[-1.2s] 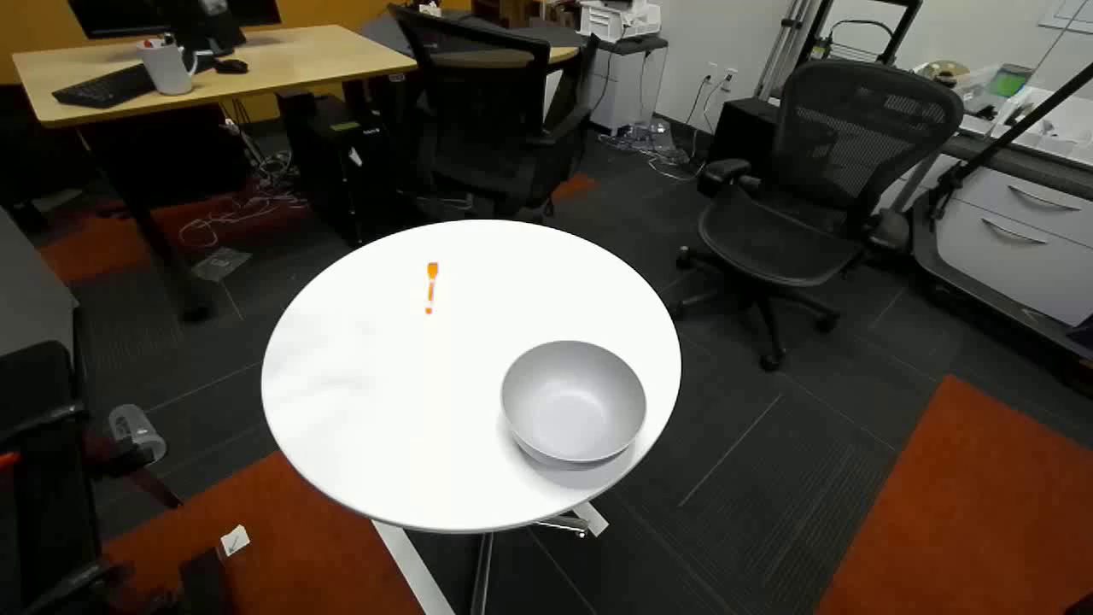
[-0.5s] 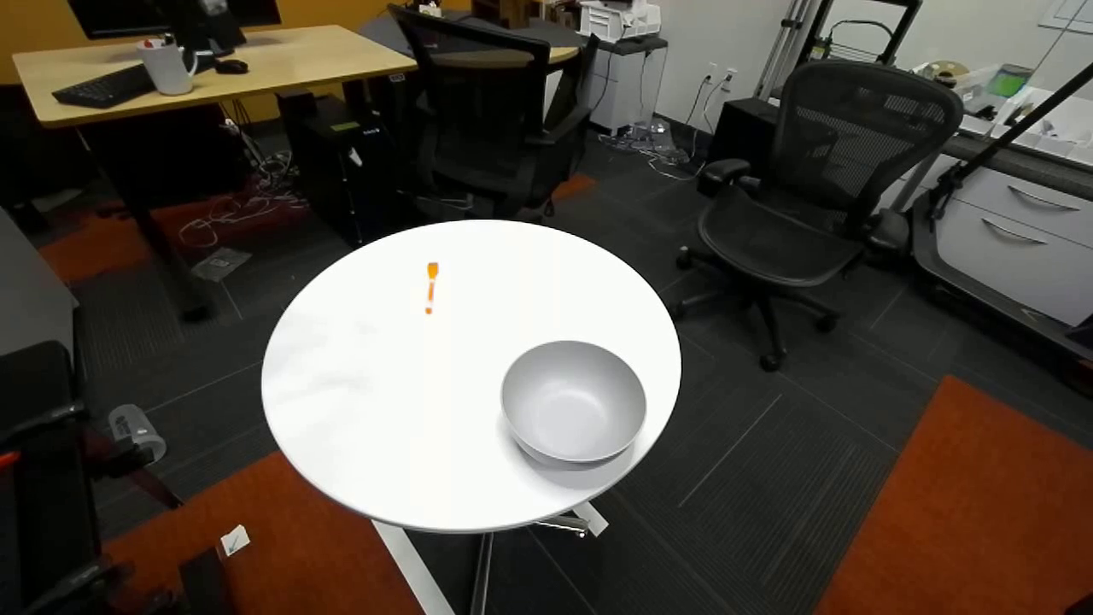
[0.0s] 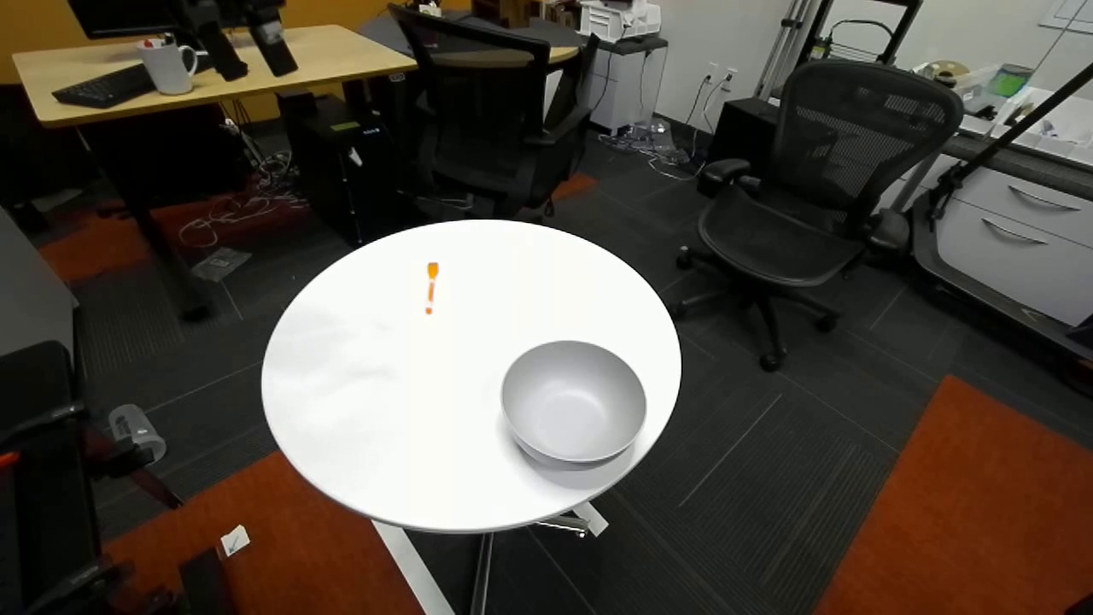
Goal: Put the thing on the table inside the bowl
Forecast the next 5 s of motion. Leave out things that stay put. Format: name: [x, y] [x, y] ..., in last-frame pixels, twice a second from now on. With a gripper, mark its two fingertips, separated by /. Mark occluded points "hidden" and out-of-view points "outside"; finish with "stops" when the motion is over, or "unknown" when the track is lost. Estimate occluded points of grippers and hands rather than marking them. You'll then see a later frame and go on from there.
gripper: [290, 70]/[242, 75] [375, 115]/[311, 120] [405, 157]/[340, 161] [419, 177]/[355, 180] [420, 178]/[355, 181] [446, 208]/[384, 209] [461, 235]/[404, 237] [468, 249]/[414, 251] [473, 263]/[421, 263] [471, 274]/[420, 274] [467, 278]/[434, 278]

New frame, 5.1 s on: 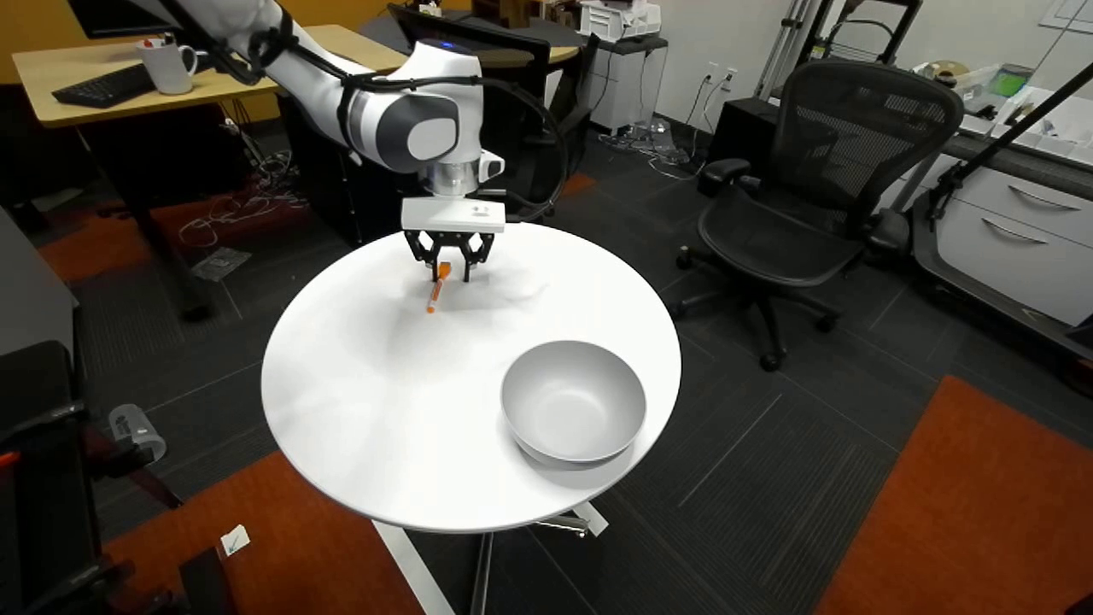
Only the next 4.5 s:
orange plastic fork: [437, 287] [451, 283] [465, 278] [479, 262] [478, 253] [507, 271] [542, 301] [565, 366] [573, 427] [567, 422]
gripper: [466, 278]/[437, 277] [457, 277]/[451, 277] [475, 270]/[469, 269] [494, 247]/[487, 245] [490, 232]/[482, 230] [535, 252]/[528, 248] [571, 288]/[564, 282] [587, 321]/[575, 309] [605, 339]/[564, 297] [609, 343]/[558, 290]

